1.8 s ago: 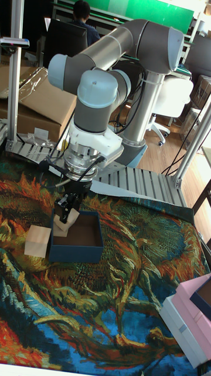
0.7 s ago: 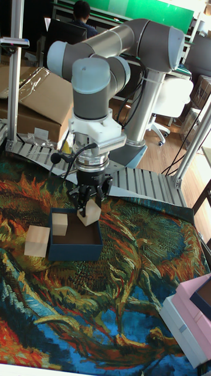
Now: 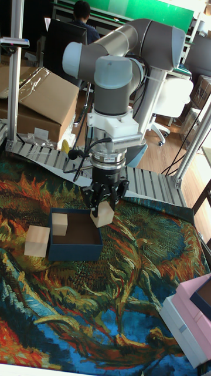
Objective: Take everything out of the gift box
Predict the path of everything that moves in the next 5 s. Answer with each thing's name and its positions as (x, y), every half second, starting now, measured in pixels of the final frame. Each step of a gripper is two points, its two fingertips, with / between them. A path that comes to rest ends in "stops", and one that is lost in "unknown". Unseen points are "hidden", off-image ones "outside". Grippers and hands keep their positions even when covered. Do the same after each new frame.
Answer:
small wooden cube: (102, 214) (110, 219) (115, 227) (117, 235) (118, 241) (119, 248) (119, 251) (118, 252) (120, 254) (121, 256) (122, 256)
black two-finger gripper: (95, 217)/(112, 211) (103, 221)/(120, 215) (108, 229)/(125, 223) (109, 237)/(127, 231) (111, 244)/(128, 238) (112, 250)/(130, 245) (112, 253)/(129, 248) (111, 255)/(129, 249) (111, 251)/(128, 246) (111, 247)/(126, 242) (98, 240)/(113, 235)

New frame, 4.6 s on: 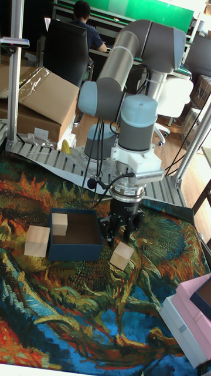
small wooden cube: (60, 224) (60, 224) (60, 224) (60, 224) (60, 224) (59, 224) (58, 224) (56, 224) (56, 224) (55, 224) (53, 223)
dark blue gift box: (75, 235) (75, 235) (75, 235) (75, 235) (75, 235) (74, 234) (73, 234) (71, 233) (71, 233) (71, 233) (70, 232)
black two-finger gripper: (110, 246)/(126, 241) (95, 239)/(109, 233) (80, 232)/(92, 226) (69, 229)/(82, 223) (62, 230)/(75, 223) (57, 231)/(71, 224) (54, 230)/(70, 225) (51, 230)/(68, 226) (56, 231)/(71, 228) (60, 232)/(73, 230) (56, 232)/(71, 229)

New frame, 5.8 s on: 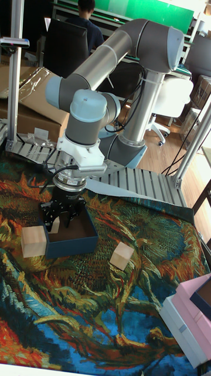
small wooden cube: (51, 223) (51, 223) (50, 223) (49, 222) (50, 220) (50, 220) (48, 219) (44, 219) (42, 218) (43, 219) (44, 219)
large wooden cube: (34, 242) (34, 242) (33, 242) (32, 242) (32, 242) (32, 242) (31, 242) (30, 243) (29, 243) stops
dark blue gift box: (67, 231) (67, 231) (66, 230) (65, 229) (65, 228) (65, 228) (63, 227) (60, 226) (57, 225) (55, 225) (54, 226)
black two-finger gripper: (49, 232)/(67, 227) (50, 232)/(66, 229) (48, 231)/(65, 226) (46, 228)/(63, 223) (50, 225)/(63, 222) (50, 225)/(63, 221) (48, 223)/(63, 220) (41, 222)/(60, 218) (37, 222)/(59, 218) (40, 224)/(60, 221) (41, 226)/(62, 223)

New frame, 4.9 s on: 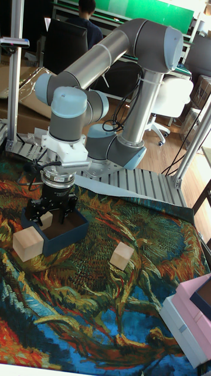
small wooden cube: (44, 219) (44, 219) (42, 219) (40, 218) (38, 219) (39, 218) (47, 216) (60, 213) (68, 214) (74, 228) (80, 243)
dark blue gift box: (54, 226) (54, 226) (53, 225) (52, 224) (50, 225) stops
black two-finger gripper: (41, 226)/(62, 223) (40, 225)/(61, 221) (37, 224)/(59, 218) (33, 223)/(56, 216) (33, 224)/(53, 217) (34, 226)/(52, 219) (42, 225)/(59, 218) (55, 221)/(72, 214) (64, 222)/(81, 215) (70, 237)/(88, 230) (76, 252)/(94, 245)

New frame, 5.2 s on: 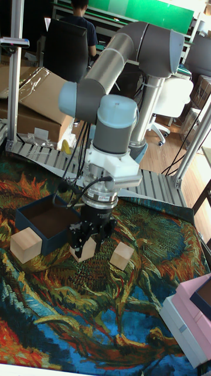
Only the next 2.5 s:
small wooden cube: (83, 249) (82, 261) (81, 267) stops
black two-finger gripper: (78, 258)/(97, 250) (78, 270)/(96, 262) (77, 277)/(96, 269) (78, 272)/(94, 266) (80, 264)/(90, 261) (81, 259)/(87, 258)

